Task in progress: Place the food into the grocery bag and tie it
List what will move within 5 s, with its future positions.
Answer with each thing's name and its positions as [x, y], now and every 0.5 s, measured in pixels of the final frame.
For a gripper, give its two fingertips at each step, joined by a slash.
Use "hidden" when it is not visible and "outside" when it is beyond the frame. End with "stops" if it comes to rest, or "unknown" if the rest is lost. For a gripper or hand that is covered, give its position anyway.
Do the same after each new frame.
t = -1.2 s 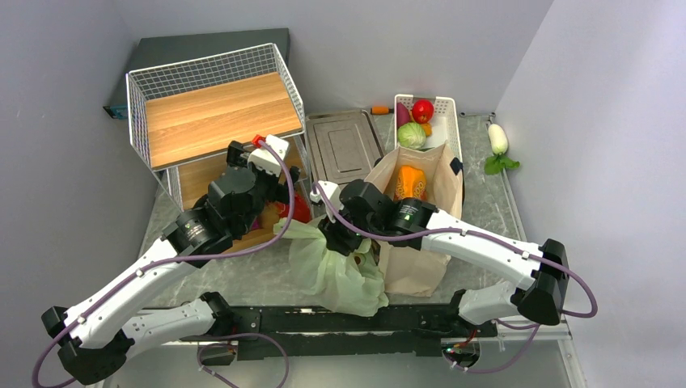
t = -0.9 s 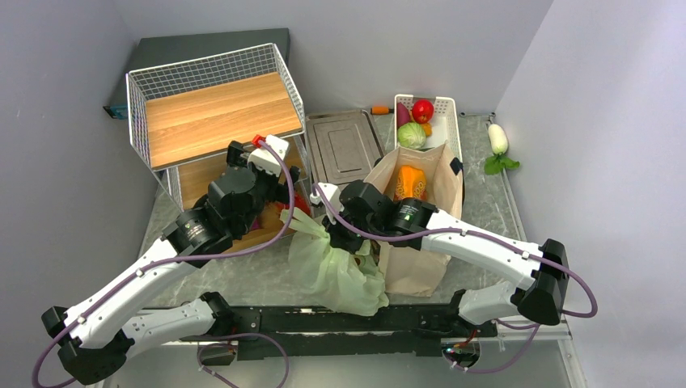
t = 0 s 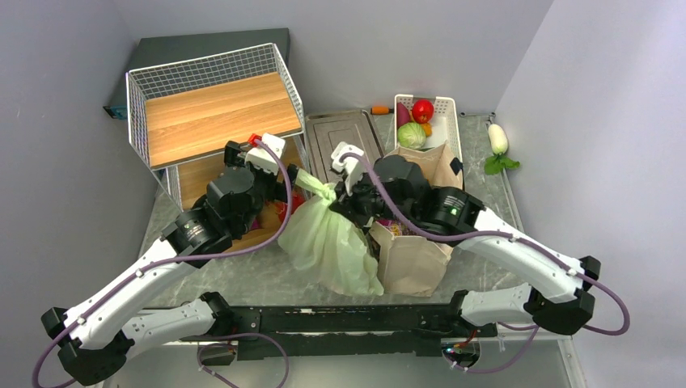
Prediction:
light green plastic bag: [331, 240] [358, 190] [389, 145] [413, 160] [420, 178] [416, 188] [410, 197] stops
robot's left gripper: [249, 153]/[287, 167] [249, 153]/[287, 167] [249, 153]/[286, 167] [248, 153]/[286, 166] [248, 153]/[286, 166] [248, 153]/[286, 166] [248, 153]/[286, 166] [248, 153]/[286, 166] [248, 153]/[286, 166] [252, 153]/[289, 167] [292, 154]/[318, 185]
robot's right gripper: [331, 205]/[331, 205] [357, 134]/[357, 134] [407, 86]/[407, 85] [427, 109]/[428, 109] [451, 137]/[452, 137] [420, 167]/[421, 166] [420, 184]/[421, 184] [416, 192]/[417, 192] [413, 159]/[445, 157] [408, 158]/[445, 155] [416, 163]/[453, 159]

